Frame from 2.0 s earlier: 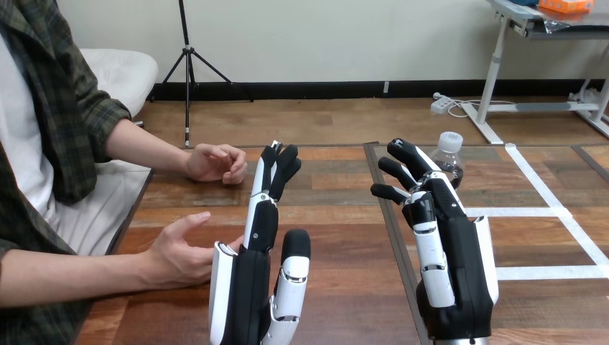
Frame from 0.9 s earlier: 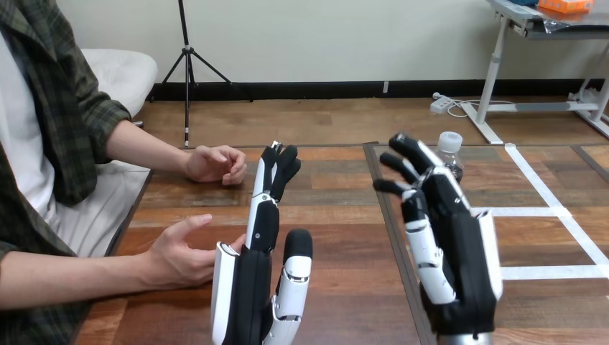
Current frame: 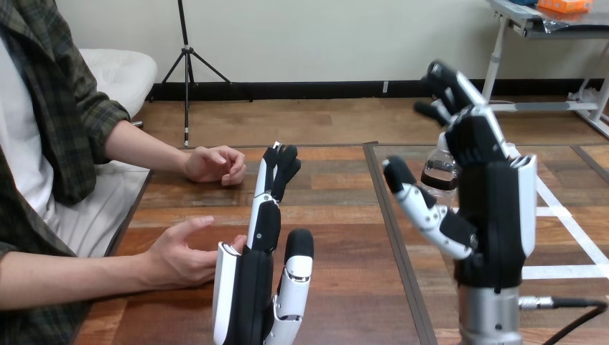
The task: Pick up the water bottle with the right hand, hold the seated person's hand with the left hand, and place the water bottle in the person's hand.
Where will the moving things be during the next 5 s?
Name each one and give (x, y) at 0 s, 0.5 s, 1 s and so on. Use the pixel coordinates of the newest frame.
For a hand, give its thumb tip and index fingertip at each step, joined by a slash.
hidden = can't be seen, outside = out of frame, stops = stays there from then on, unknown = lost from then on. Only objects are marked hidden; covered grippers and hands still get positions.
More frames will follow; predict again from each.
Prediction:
right robot hand: (391, 160)/(433, 66) (397, 143)/(456, 45) (415, 130)/(477, 41) (427, 126)/(488, 47) (431, 122)/(495, 52) (427, 117)/(502, 48) (420, 118)/(501, 51) (411, 122)/(495, 57) (408, 125)/(491, 61) (404, 128)/(486, 65) (405, 135)/(482, 77)

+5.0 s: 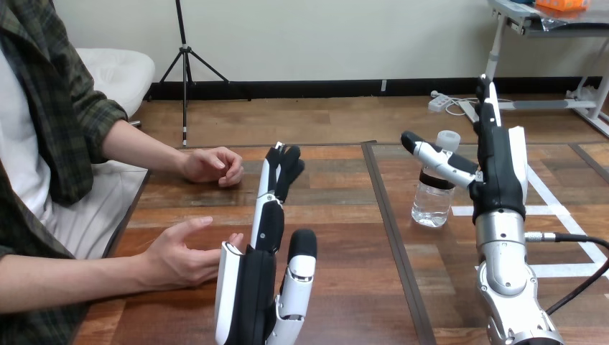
right robot hand: (405, 135)/(482, 77) (408, 139)/(482, 86) (408, 143)/(480, 94) (406, 148)/(475, 102) (403, 153)/(471, 111) (401, 159)/(465, 120) (403, 166)/(461, 130) (404, 173)/(460, 141) (402, 175)/(457, 143) stops

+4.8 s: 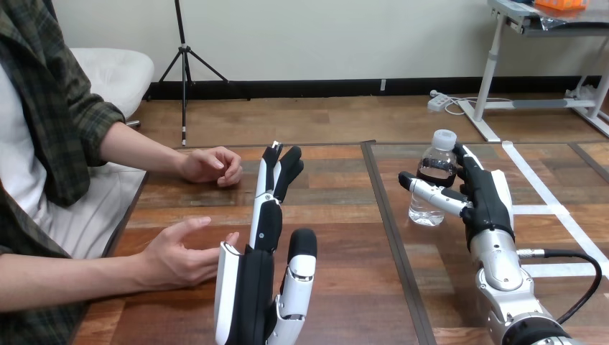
clear water bottle: (434, 180) (434, 180) (434, 180) (434, 180) (434, 180) (432, 180) (428, 182) (421, 187) (414, 192) (415, 195) (419, 197)
right robot hand: (402, 176)/(456, 145) (402, 176)/(456, 145) (402, 176)/(457, 145) (401, 178)/(459, 146) (399, 182)/(458, 149) (398, 180)/(454, 149) (397, 177)/(447, 149) (398, 177)/(438, 152) (399, 177)/(428, 155) stops

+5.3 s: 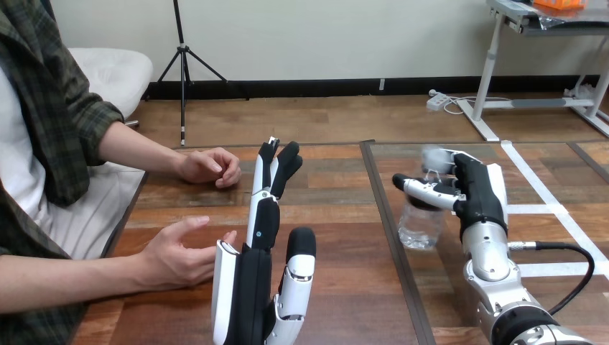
clear water bottle: (425, 199) (434, 202) (435, 203) (433, 203) (431, 204) (429, 205) (426, 206) (427, 206) (429, 208) (433, 209) (436, 210)
right robot hand: (395, 178)/(430, 152) (393, 177)/(425, 151) (390, 178)/(423, 149) (387, 179)/(421, 147) (386, 183)/(418, 152) (386, 187)/(415, 158) (383, 194)/(414, 164) (384, 199)/(415, 169) (386, 199)/(415, 174) (389, 197)/(415, 179) (391, 196)/(416, 179)

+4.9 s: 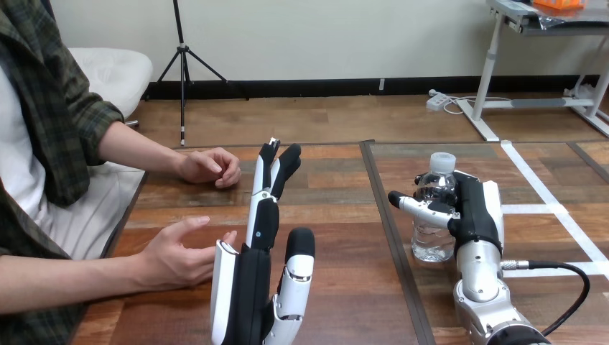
clear water bottle: (436, 210) (436, 211) (436, 210) (438, 209) (442, 203) (442, 191) (437, 184) (426, 197) (422, 207) (413, 211) (408, 211)
left robot hand: (301, 230)/(266, 146) (301, 230)/(273, 146) (300, 229)/(273, 148) (296, 227)/(272, 147) (290, 221)/(275, 145) (295, 220)/(278, 144) (288, 224)/(266, 150) (298, 250)/(267, 171) (254, 271)/(221, 177) (188, 284)/(166, 185) (157, 283)/(138, 187)
right robot hand: (391, 195)/(416, 179) (391, 197)/(416, 179) (391, 197)/(416, 179) (393, 195)/(417, 177) (395, 189)/(420, 169) (394, 179)/(419, 153) (387, 173)/(412, 144) (376, 190)/(400, 157) (371, 201)/(394, 169) (363, 207)/(384, 174) (358, 209)/(378, 175)

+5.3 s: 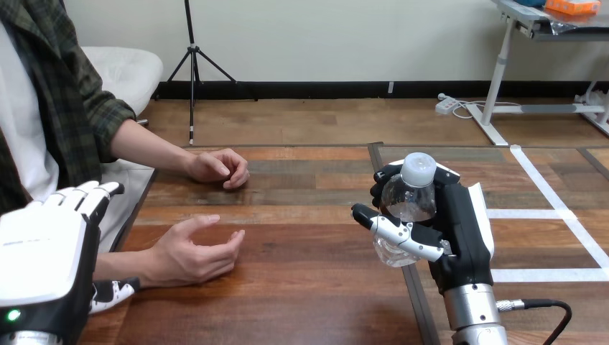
left robot hand: (138, 283)/(122, 188) (147, 296)/(135, 200) (156, 307)/(148, 211) (166, 309)/(162, 215) (173, 308)/(173, 218) (175, 300)/(174, 215) (176, 292)/(176, 212) (176, 286)/(176, 211) (174, 286)/(174, 218) (171, 286)/(171, 225) (169, 286)/(169, 229)
human hand (person's right) on the left: (219, 217)/(244, 231) (218, 217)/(243, 230) (218, 217)/(243, 230) (220, 217)/(244, 230) (221, 217)/(246, 229) (222, 215)/(246, 229) (224, 214)/(247, 228) (226, 213)/(248, 226) (232, 213)/(252, 225) (237, 213)/(256, 223) (241, 213)/(258, 222)

